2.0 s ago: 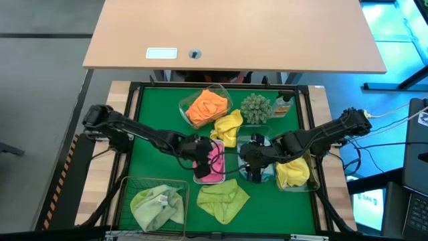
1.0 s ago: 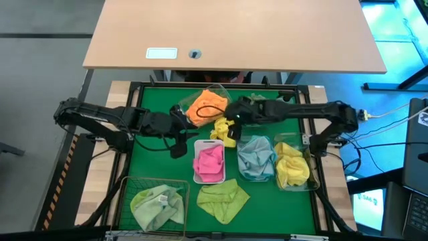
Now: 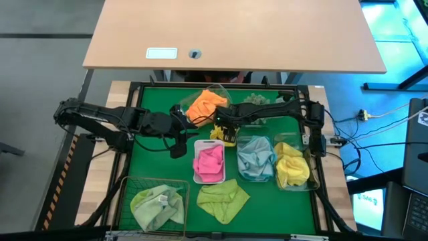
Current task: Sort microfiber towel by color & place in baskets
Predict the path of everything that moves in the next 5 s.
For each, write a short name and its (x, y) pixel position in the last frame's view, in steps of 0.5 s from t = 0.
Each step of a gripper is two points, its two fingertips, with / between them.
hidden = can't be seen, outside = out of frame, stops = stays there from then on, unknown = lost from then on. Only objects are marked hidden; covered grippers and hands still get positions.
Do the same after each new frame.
yellow towel: (227, 129) (227, 129) (227, 130) (226, 130) (224, 127) (234, 128) (255, 146) (286, 163) (302, 171) (292, 163) (292, 165)
robot's left gripper: (198, 129)/(199, 134) (198, 129)/(199, 134) (198, 129)/(199, 134) (187, 121)/(187, 126) (181, 121)/(182, 126) (188, 128)/(189, 133) stops
robot's right gripper: (227, 131)/(228, 123) (227, 129)/(228, 125) (227, 126)/(228, 125) (228, 125)/(228, 124) (229, 119)/(229, 119) (241, 118)/(241, 118) (265, 132)/(265, 132) (295, 153)/(295, 153) (317, 156)/(317, 156) (302, 143)/(302, 143) (299, 152)/(299, 152)

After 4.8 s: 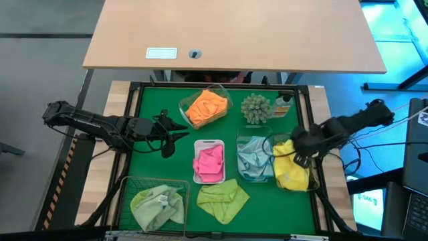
robot's right gripper: (299, 150)/(299, 149) (284, 160)/(284, 160) (282, 164)/(282, 163) (292, 167)/(295, 161) (289, 159)/(292, 153) (260, 162)/(262, 155) (239, 183)/(240, 175) (232, 199)/(232, 191) (229, 199)/(228, 192) stops

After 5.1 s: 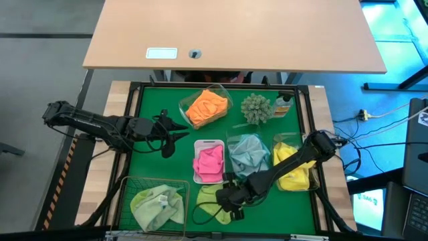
lime green towel: (223, 200) (222, 200) (221, 200) (221, 201) (221, 204) (213, 206) (187, 216) (167, 204) (166, 202) stops
robot's left gripper: (189, 129)/(189, 133) (189, 129)/(189, 133) (189, 129)/(189, 133) (189, 130)/(189, 134) (189, 130)/(189, 135) (190, 140)/(189, 145) (190, 140)/(189, 144) (190, 139)/(189, 144) (184, 137)/(184, 142) (171, 134)/(170, 139) (170, 134)/(168, 139)
robot's right gripper: (225, 203)/(224, 195) (225, 205)/(224, 197) (227, 206)/(225, 198) (227, 205)/(226, 201) (228, 206)/(228, 204) (220, 202)/(220, 202) (196, 210)/(196, 210) (178, 200)/(177, 199) (170, 195)/(169, 195) (162, 190)/(162, 189) (161, 191)/(160, 190)

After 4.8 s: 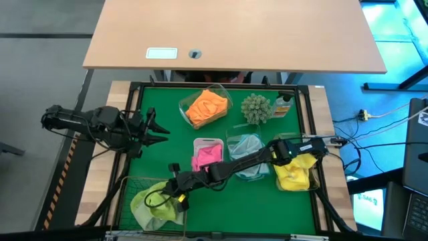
robot's left gripper: (170, 134)/(168, 139) (170, 134)/(168, 139) (170, 134)/(168, 139) (170, 134)/(168, 139) (170, 134)/(168, 139) (170, 132)/(169, 137) (170, 131)/(169, 137) (170, 131)/(169, 137) (170, 131)/(169, 137) (170, 127)/(170, 132) (163, 123)/(164, 128)
robot's right gripper: (161, 191)/(161, 191) (161, 193)/(160, 189) (161, 194)/(159, 184) (173, 186)/(171, 178) (206, 162)/(206, 161) (246, 146)/(246, 145) (258, 145)/(258, 144) (269, 145)/(269, 144) (277, 142)/(277, 141) (270, 147)/(270, 146) (274, 146)/(274, 145)

